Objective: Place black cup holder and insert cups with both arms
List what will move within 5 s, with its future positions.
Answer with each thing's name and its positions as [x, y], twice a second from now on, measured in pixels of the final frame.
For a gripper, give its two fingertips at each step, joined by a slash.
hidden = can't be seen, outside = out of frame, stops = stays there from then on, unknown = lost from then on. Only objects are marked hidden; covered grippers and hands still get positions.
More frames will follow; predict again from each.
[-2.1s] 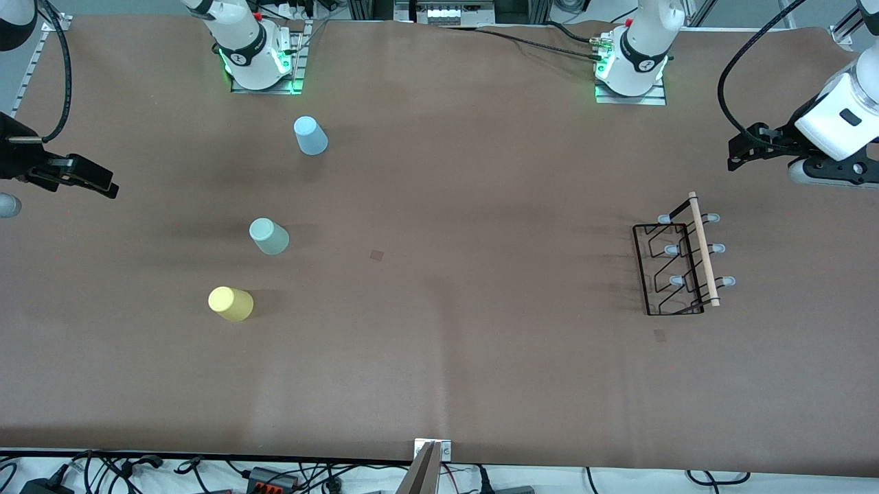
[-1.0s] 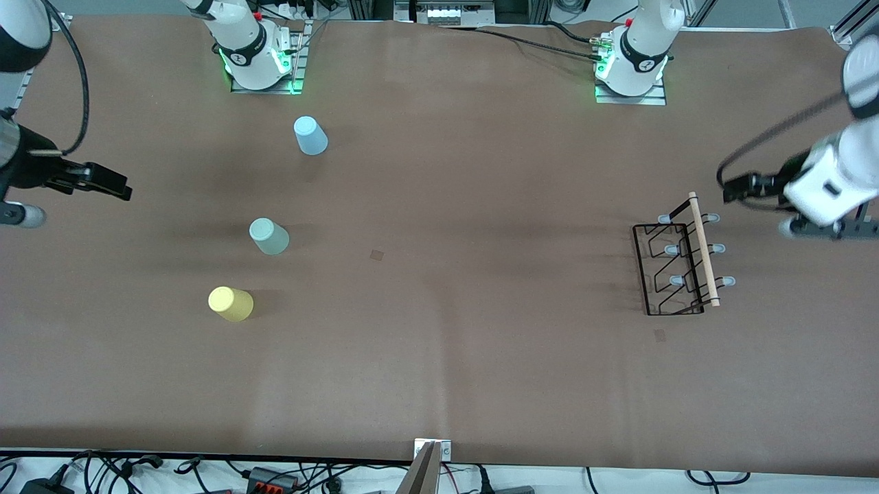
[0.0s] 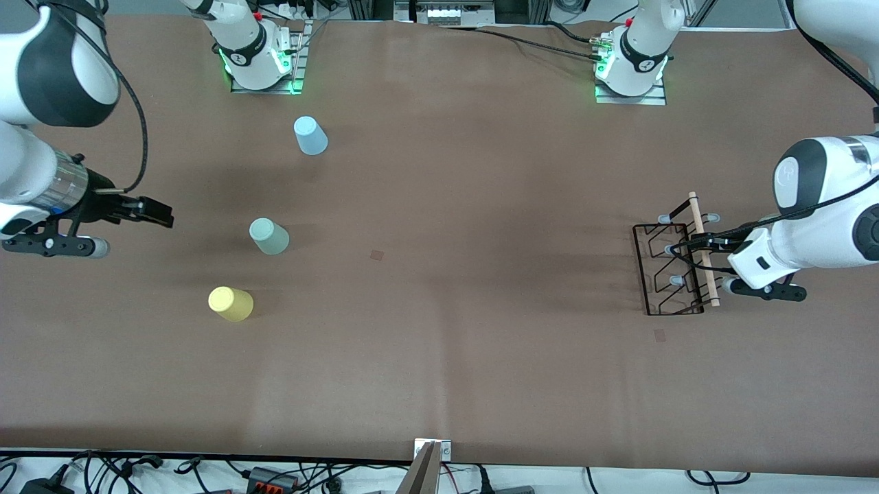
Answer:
black wire cup holder with wooden handle: [679, 259] [679, 259] [676, 258] [677, 270] [565, 248] [515, 243] [494, 244] stops
pale green cup: [269, 236] [269, 236] [269, 236] [269, 236] [270, 237] [271, 238] [271, 239] [271, 240] [264, 250] [327, 250] [404, 246]
robot's left gripper: [694, 245]/[735, 250] [688, 243]/[715, 246] [695, 242]/[702, 243] [692, 250]/[699, 251] [584, 230]/[592, 231] [502, 223]/[509, 223] [491, 227]/[500, 227] [478, 232]/[513, 233] [522, 232]/[571, 234] [659, 216]/[715, 221] [762, 209]/[821, 214]
robot's right gripper: [121, 219]/[169, 223] [163, 236]/[203, 240] [227, 254]/[266, 254] [242, 250]/[279, 250] [247, 240]/[282, 241] [248, 233]/[283, 234] [251, 233]/[281, 234] [254, 235]/[278, 236] [237, 244]/[265, 245] [307, 239]/[337, 244] [397, 231]/[426, 238]

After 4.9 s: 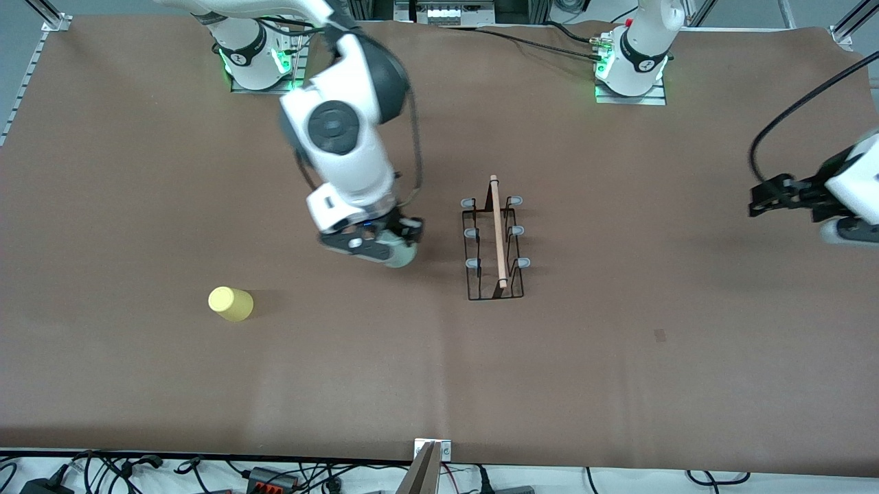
pale green cup: [397, 248] [435, 233] [460, 230] [470, 233] stops
robot's left gripper: [753, 211]/[812, 216] [752, 198]/[810, 204] [745, 195]/[804, 201] stops
robot's right gripper: [381, 235]/[410, 242] [428, 218]/[457, 224] [448, 215]/[477, 220] [455, 222]/[484, 227] [453, 219]/[492, 225] [439, 228]/[481, 233] [334, 256]/[377, 259] [203, 281]/[246, 279] [189, 284]/[228, 282] [194, 297]/[232, 296] [196, 303]/[233, 303]

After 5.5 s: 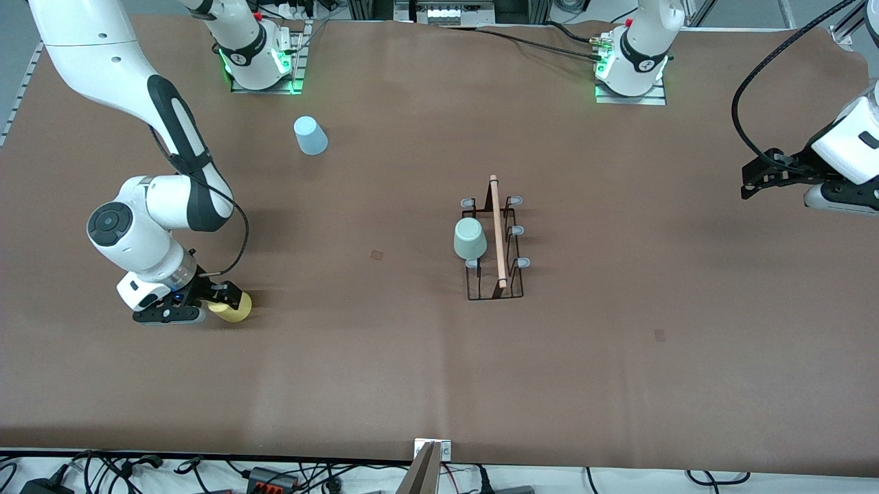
yellow cup: [229, 305] [229, 305] [234, 302] [313, 257] [392, 212] [447, 191] [469, 193] [471, 200] [468, 206] stops
robot's right gripper: [199, 307]/[234, 306] [207, 307]/[236, 306] [211, 308]/[237, 306] [264, 273]/[292, 273] [378, 205]/[406, 210] [431, 177]/[458, 183] [454, 191]/[481, 197] [455, 192]/[482, 198] [448, 191]/[487, 200] [382, 210]/[424, 221] [195, 229]/[244, 237]

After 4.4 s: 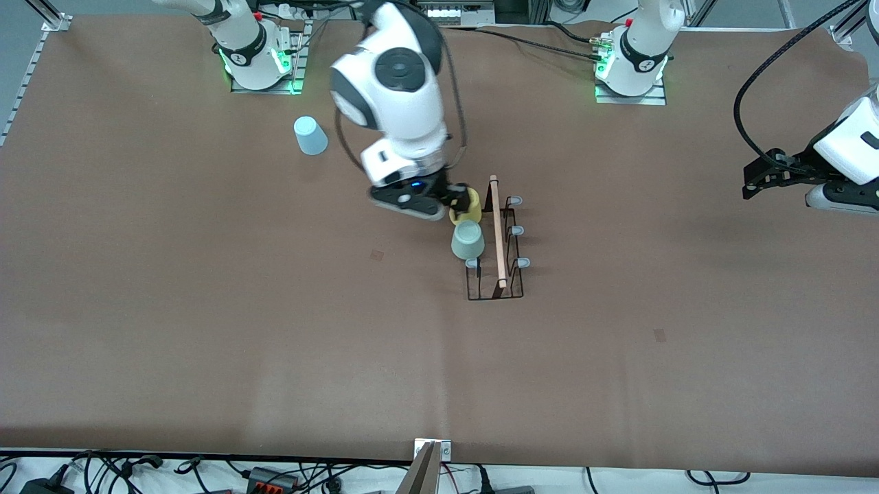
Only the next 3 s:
robot's right gripper: [415, 206]/[455, 217] [259, 226]/[306, 234] [67, 213]/[112, 226] [41, 176]/[90, 190] [41, 182]/[93, 189] [38, 183]/[91, 190] [35, 188]/[88, 194]

